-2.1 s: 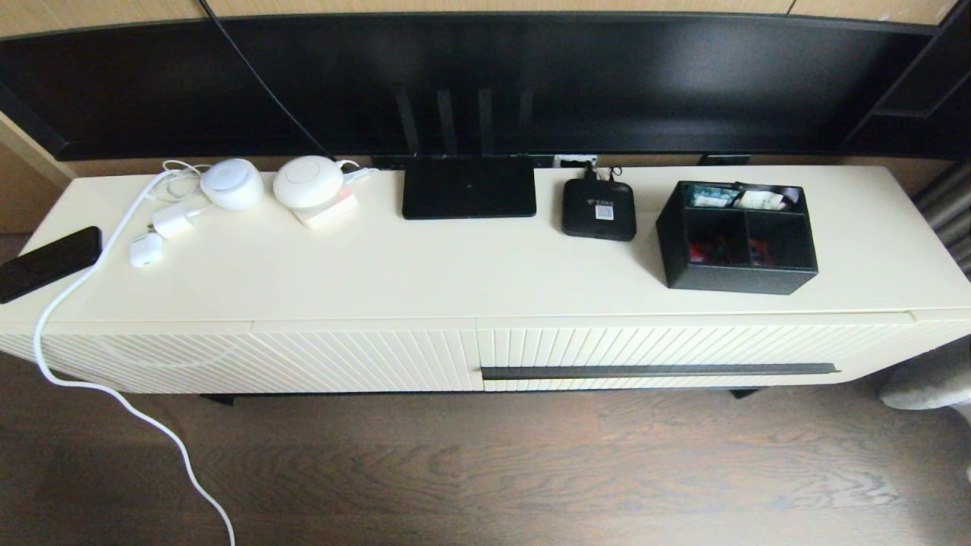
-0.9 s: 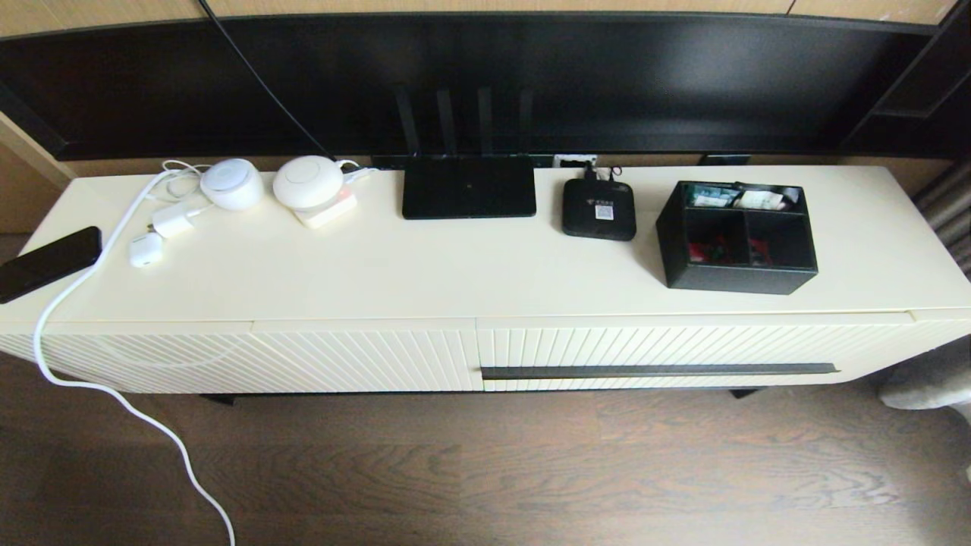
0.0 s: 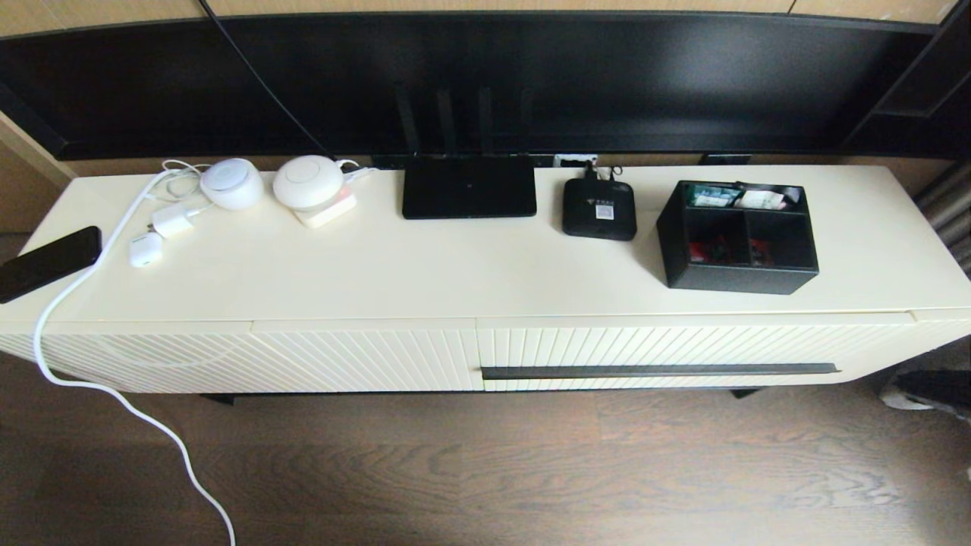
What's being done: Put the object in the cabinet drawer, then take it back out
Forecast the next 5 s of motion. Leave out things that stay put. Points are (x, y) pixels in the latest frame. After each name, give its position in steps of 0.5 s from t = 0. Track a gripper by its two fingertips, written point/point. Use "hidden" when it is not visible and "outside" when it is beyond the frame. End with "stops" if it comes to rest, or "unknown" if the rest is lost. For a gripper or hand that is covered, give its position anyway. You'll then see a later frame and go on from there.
cream ribbed drawer: (683, 349) (683, 349) (683, 349) (683, 349) (683, 349) (683, 349) (683, 349) (683, 349) (685, 354) (687, 361) (690, 367)
robot's right gripper: (900, 379)/(901, 377) (730, 403)/(731, 401) (695, 435)/(695, 433) (682, 458)/(679, 430) (670, 461)/(665, 405) (663, 442)/(661, 381) (654, 433)/(654, 372) (650, 429)/(650, 367) (654, 441)/(653, 378) (674, 483)/(668, 414) (698, 512)/(689, 434)

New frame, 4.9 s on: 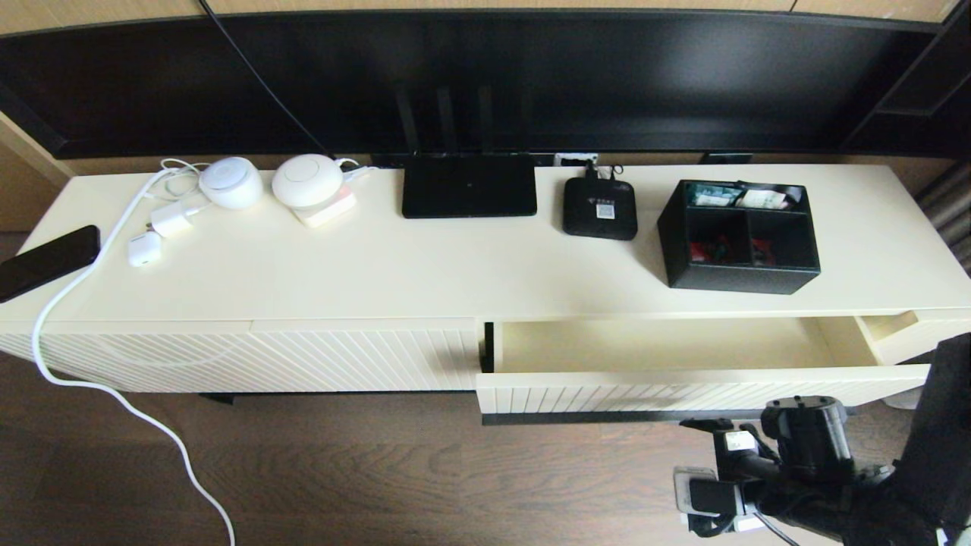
cream ribbed drawer: (690, 367) (690, 367) (690, 367) (690, 367) (690, 367) (690, 367) (690, 367) (690, 367) (691, 370) (695, 384) (699, 403)
robot's right gripper: (696, 512)/(687, 434) (723, 498)/(719, 445) (789, 482)/(789, 480) (836, 439)/(838, 438) (761, 376)/(763, 376) (721, 363)/(723, 363) (706, 346)/(707, 346) (690, 347)/(691, 347) (700, 367)/(701, 367) (716, 411)/(717, 411) (741, 482)/(742, 482)

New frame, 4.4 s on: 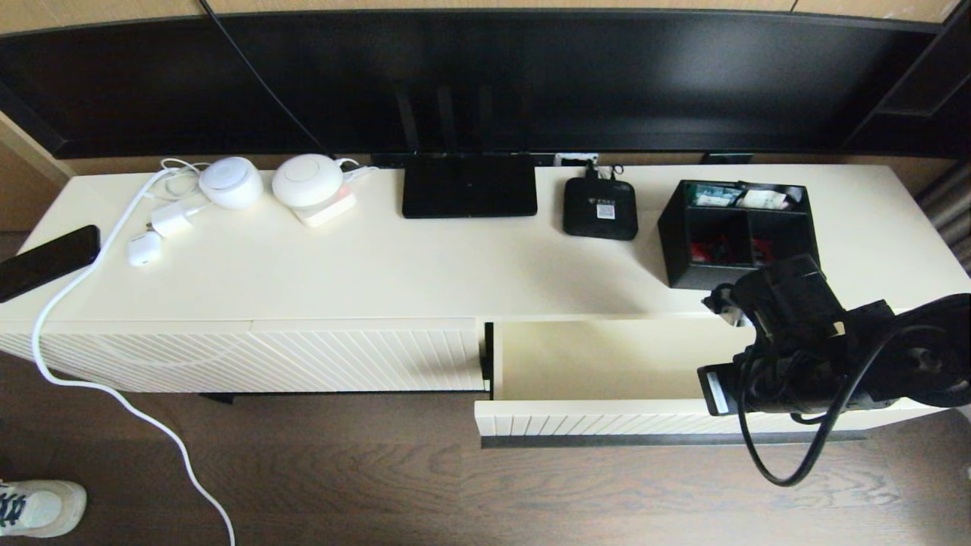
cream ribbed drawer: (695, 381) (698, 399) (701, 418) (704, 434) stops
robot's right gripper: (712, 400)/(713, 400) (736, 470)/(738, 470) (751, 517)/(753, 517) (766, 544)/(768, 544) outside (774, 473)/(776, 472) (803, 359)/(805, 359) (817, 306)/(874, 304) (762, 277)/(842, 286) (725, 248)/(803, 261) (718, 255)/(796, 258)

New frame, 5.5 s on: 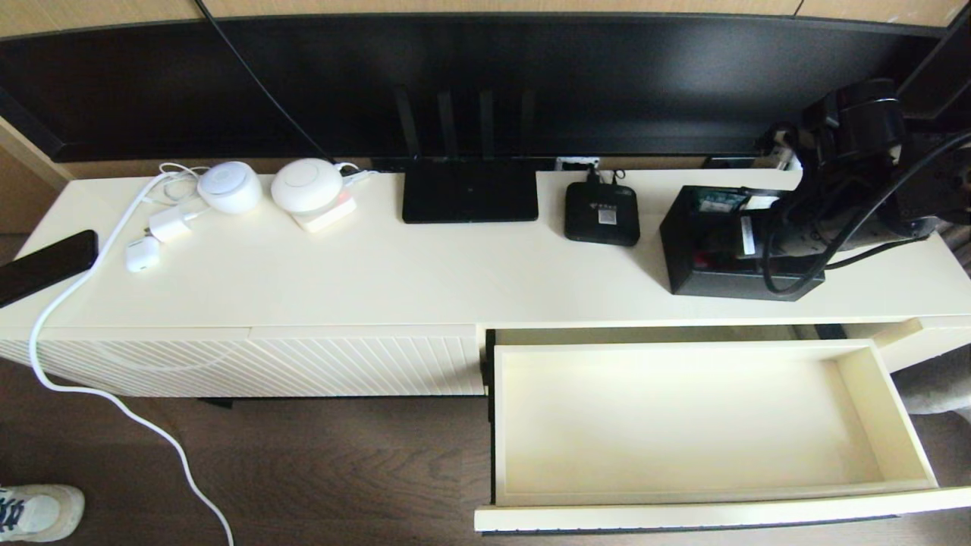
black organizer box: (742, 243) (742, 243) (742, 243) (741, 243) (740, 243) (750, 246) (798, 273) (824, 388) (786, 401) (747, 408) (725, 414)
robot's right gripper: (700, 247)/(774, 245) (697, 256)/(770, 253) (697, 266)/(768, 262) (712, 263)/(751, 261) (728, 260)/(732, 259) (738, 258)/(743, 258) (785, 291)/(790, 291) (813, 407)/(818, 407) (776, 432)/(781, 432) (738, 420)/(742, 420) (724, 433)/(729, 432)

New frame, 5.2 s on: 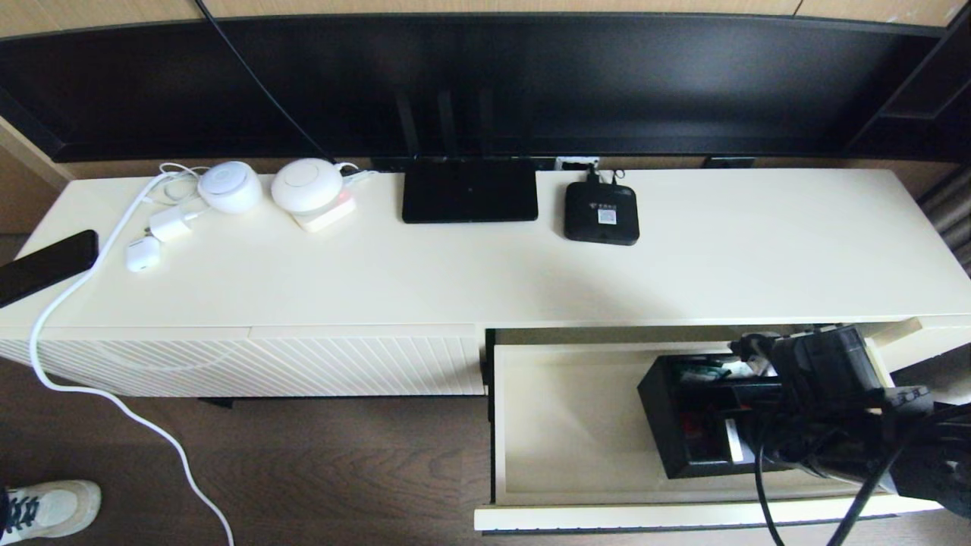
cream ribbed drawer: (704, 435) (704, 435) (704, 435) (704, 435) (704, 435) (704, 435) (704, 435) (704, 435) (704, 435) (704, 434) (700, 405)
black organizer box: (719, 416) (708, 417) (707, 425) (709, 428) (709, 428) (709, 428) (709, 428) (709, 428) (709, 427) (709, 426) (699, 389)
robot's right gripper: (717, 426)/(721, 426) (703, 427)/(707, 427) (697, 430)/(715, 428) (693, 421)/(745, 417) (726, 421)/(798, 414) (808, 482)/(875, 464) outside outside outside (718, 530)/(719, 529) (704, 473)/(706, 472)

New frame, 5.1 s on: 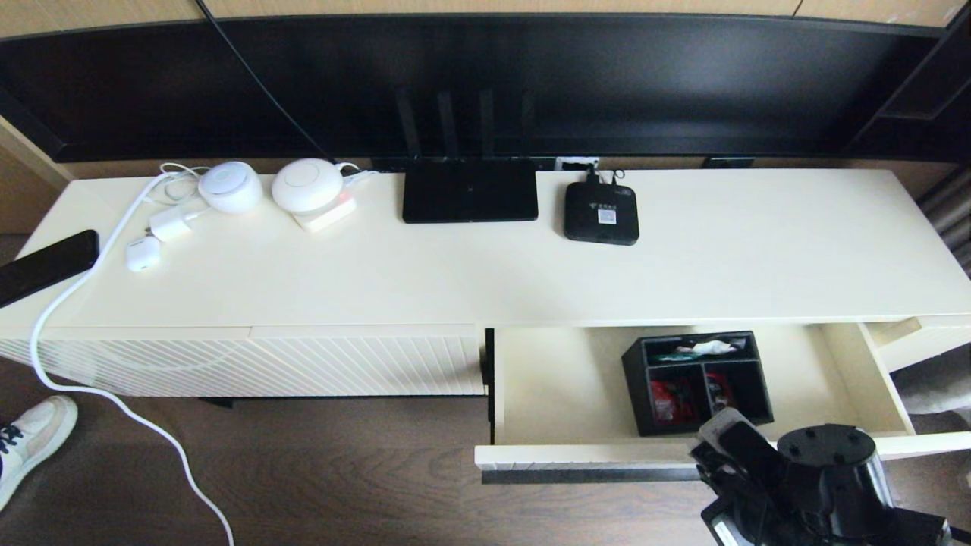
cream ribbed drawer: (699, 400) (696, 384) (691, 371) (687, 360) stops
black organizer box: (698, 384) (690, 358) (684, 334) (679, 314) hidden hidden hidden hidden hidden hidden hidden
robot's right gripper: (704, 467)/(705, 466) (696, 434)/(698, 433) (681, 401)/(682, 401) (668, 383)/(670, 382) (659, 362)/(660, 361) (656, 357)/(657, 357) (694, 365)/(695, 365) (777, 359)/(779, 358) (887, 470)/(889, 469) (960, 542)/(962, 541) (959, 541)/(962, 540)

